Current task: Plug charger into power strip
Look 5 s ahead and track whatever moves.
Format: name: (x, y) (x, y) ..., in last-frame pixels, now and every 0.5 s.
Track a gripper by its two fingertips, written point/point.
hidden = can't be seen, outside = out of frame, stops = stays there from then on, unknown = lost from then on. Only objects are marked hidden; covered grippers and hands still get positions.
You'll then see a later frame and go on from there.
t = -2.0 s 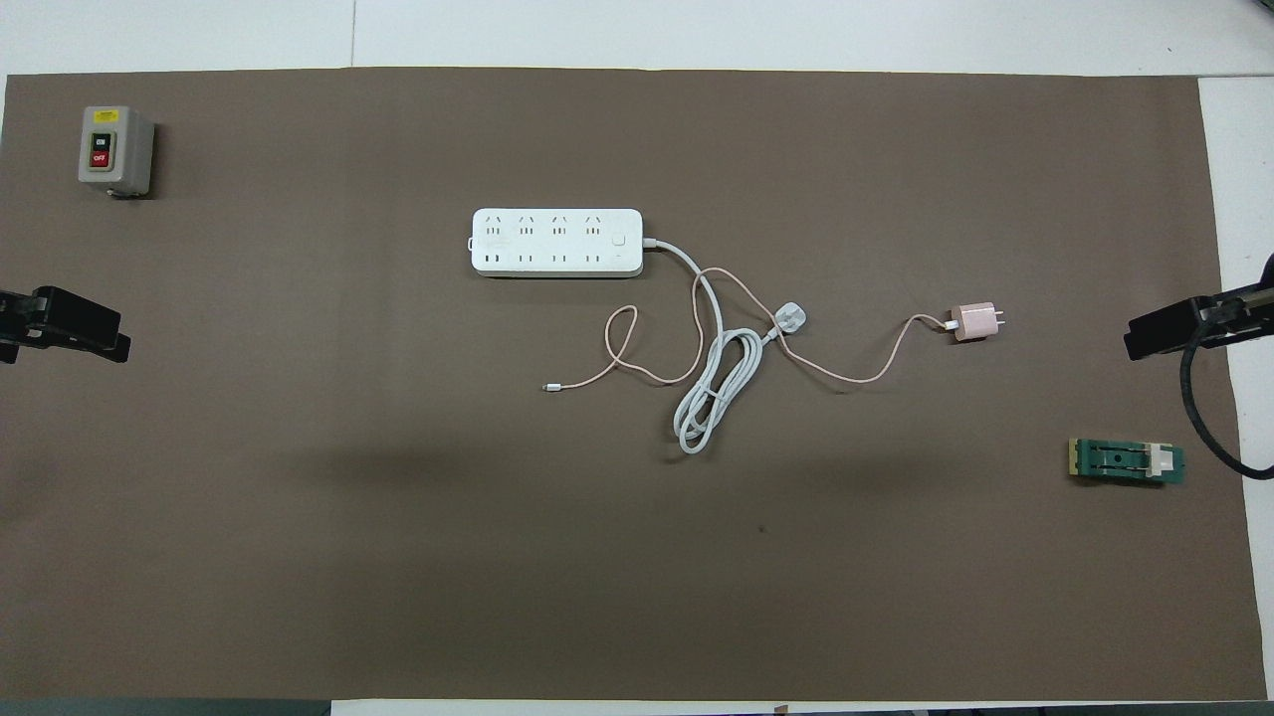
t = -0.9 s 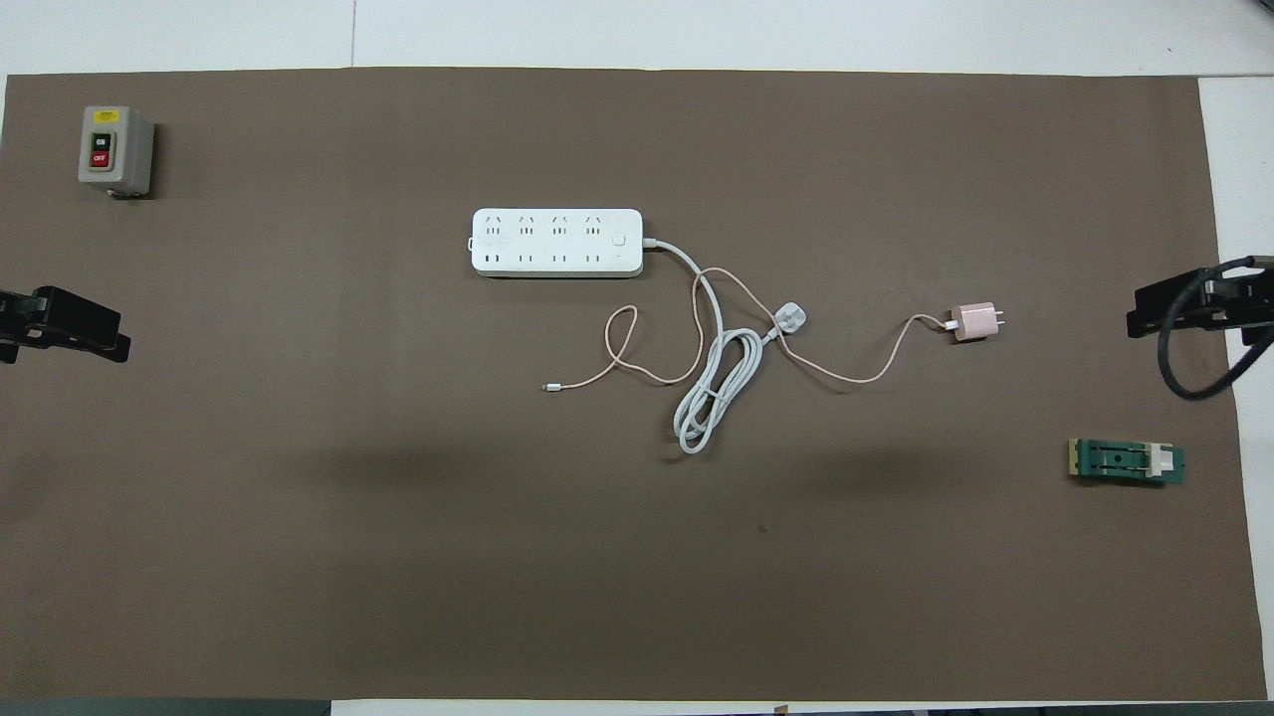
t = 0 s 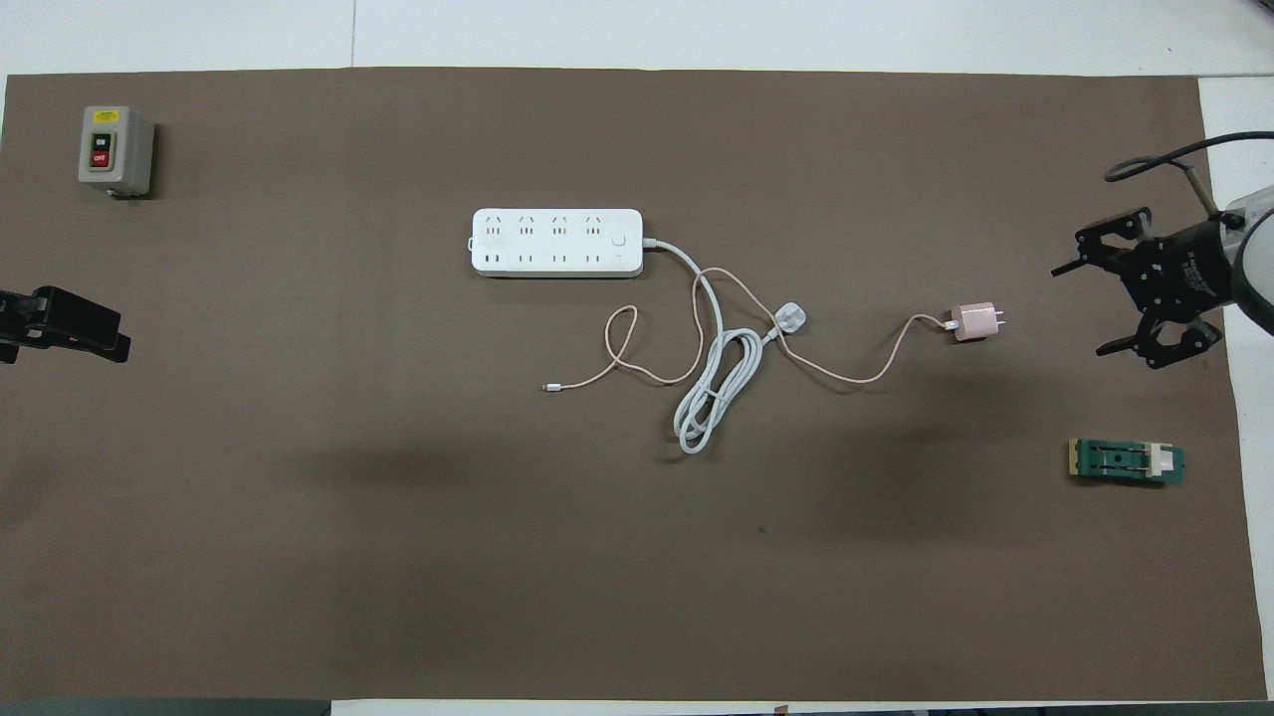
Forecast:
pink charger with cable: (973, 322) (973, 322) (973, 322) (973, 322) (973, 322) (973, 322) (957, 312) (909, 285) (825, 278) (738, 277) (663, 285)
robot's left gripper: (116, 350)/(11, 353) (122, 350)/(17, 351) (140, 338)/(53, 350) (185, 332)/(122, 352) (243, 326)/(201, 354) (271, 306)/(258, 346) (301, 309)/(311, 345) (364, 299)/(386, 334) (487, 295)/(499, 318) (554, 293)/(558, 314) (604, 293)/(600, 313)
robot's right gripper: (1103, 343)/(1060, 272) (1031, 357)/(1005, 290) (1005, 355)/(985, 289) (1001, 357)/(979, 292) (991, 350)/(973, 286) (977, 331)/(968, 298) (961, 329)/(951, 296) (917, 303)/(905, 266) (831, 298)/(820, 256) (721, 300)/(714, 256) (649, 312)/(644, 267)

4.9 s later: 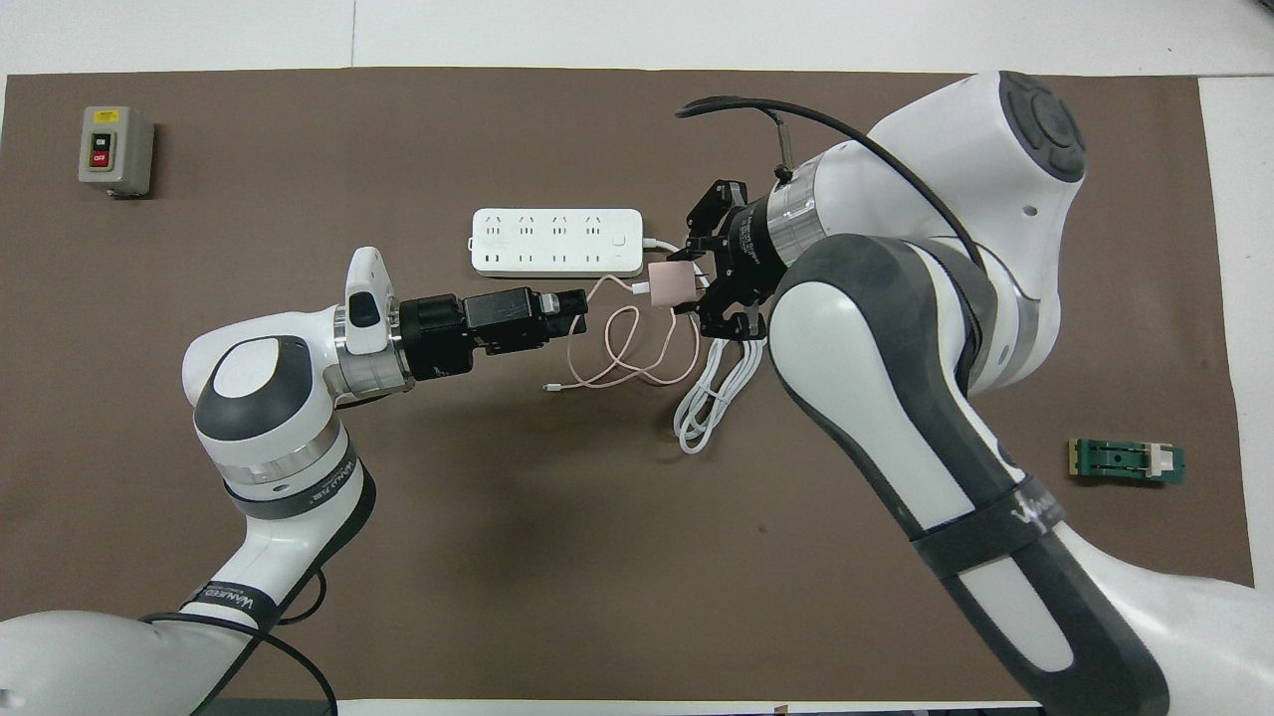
pink charger with cable: (671, 282) (616, 298) (613, 298) (615, 298) (617, 298) (617, 298) (615, 297) (549, 272) (462, 264) (445, 258) (454, 249)
robot's left gripper: (601, 295)/(598, 315) (624, 294)/(616, 314) (630, 293)/(626, 304) (623, 291)/(620, 304) (612, 290)/(610, 302) (608, 291)/(607, 298) (608, 291)/(607, 297) (551, 272)/(544, 271) (457, 264)/(442, 254) (421, 256)/(406, 237) (448, 251)/(442, 225)
robot's right gripper: (658, 311)/(652, 266) (628, 324)/(622, 279) (627, 324)/(621, 279) (627, 324)/(622, 279) (628, 324)/(622, 279) (628, 324)/(622, 279) (631, 328)/(625, 272) (650, 329)/(643, 240) (744, 294)/(732, 201) (876, 291)/(837, 202) (984, 287)/(917, 216)

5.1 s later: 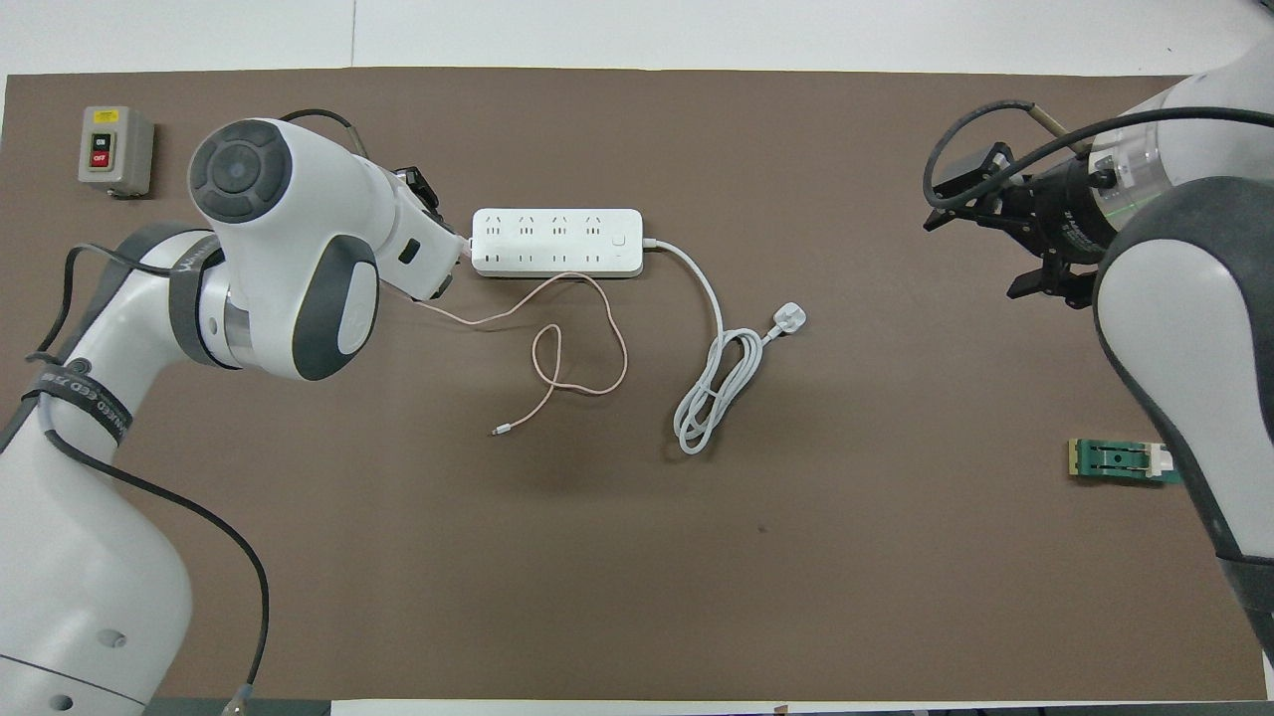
pink charger with cable: (456, 247) hidden hidden hidden hidden hidden hidden hidden (488, 253) (488, 253) hidden
robot's left gripper: (450, 257)/(445, 232) (463, 248)/(459, 223) (478, 245)/(476, 220) (482, 252)/(479, 227) (488, 256)/(486, 231) (488, 260)/(486, 236) (488, 265)/(487, 241) (489, 266)/(488, 241) (489, 263)/(488, 240) (492, 265)/(492, 241) (500, 290)/(503, 236)
robot's right gripper: (1010, 284)/(934, 222) (1128, 269)/(1027, 255) (1208, 314)/(1098, 321) (1222, 334)/(1110, 344) (1221, 334)/(1108, 345) stops

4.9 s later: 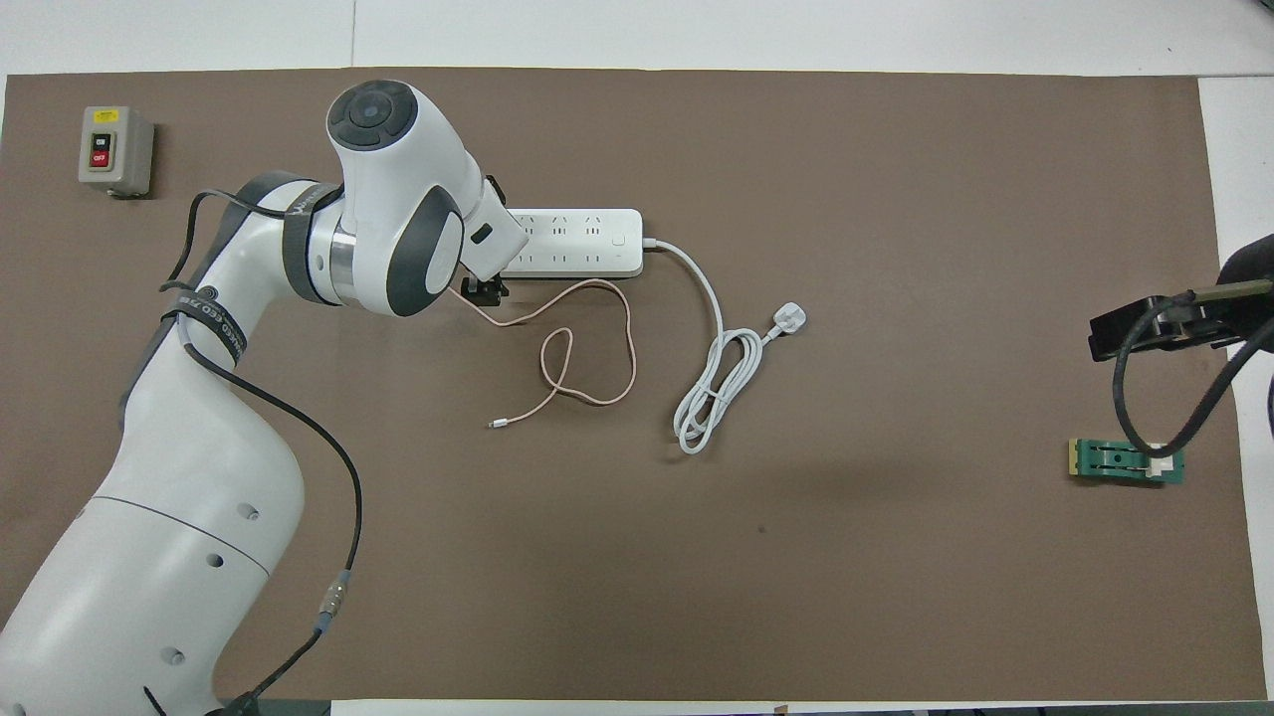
robot's left gripper: (500, 291)/(503, 237) (505, 288)/(507, 221) (479, 286)/(463, 210) (318, 325)/(265, 258) (189, 355)/(89, 326) (186, 371)/(82, 355) (145, 360)/(29, 370) (118, 360)/(1, 376) (120, 385)/(5, 402) (135, 383)/(23, 399) (128, 370)/(16, 387)

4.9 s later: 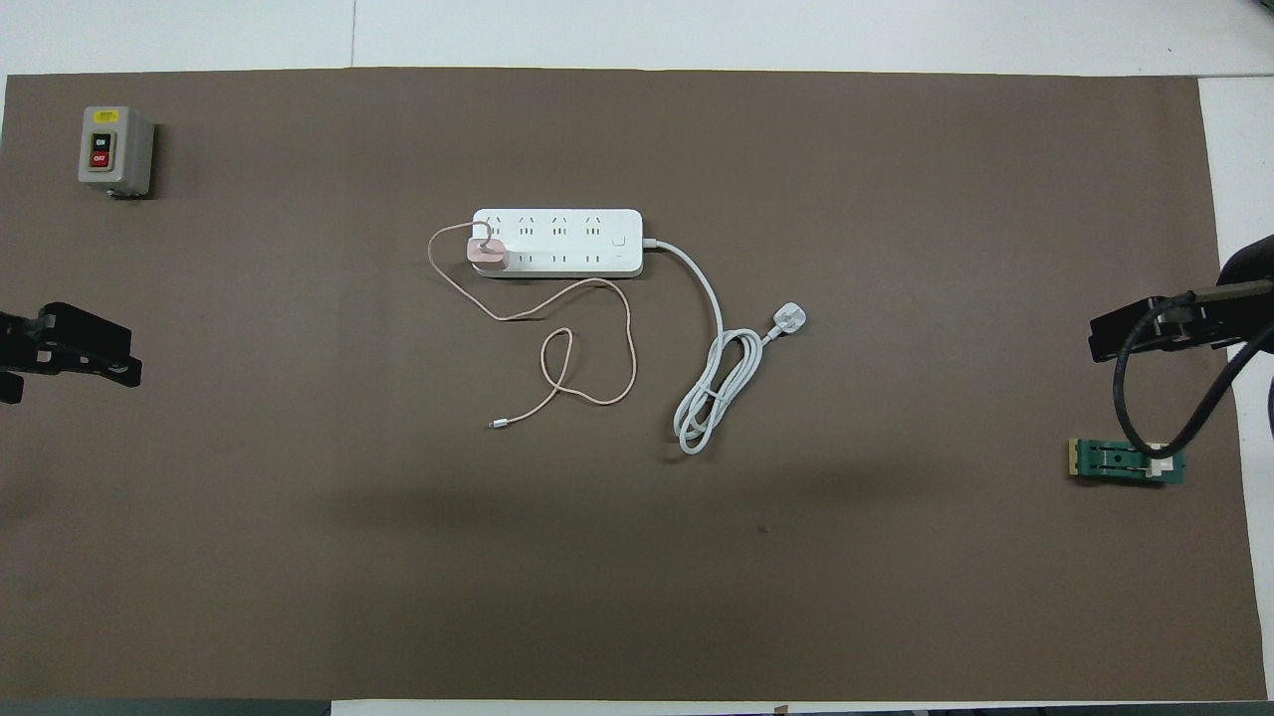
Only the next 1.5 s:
robot's left gripper: (128, 373)/(16, 390) (137, 359)/(26, 376) (139, 358)/(28, 372) (150, 354)/(41, 364)

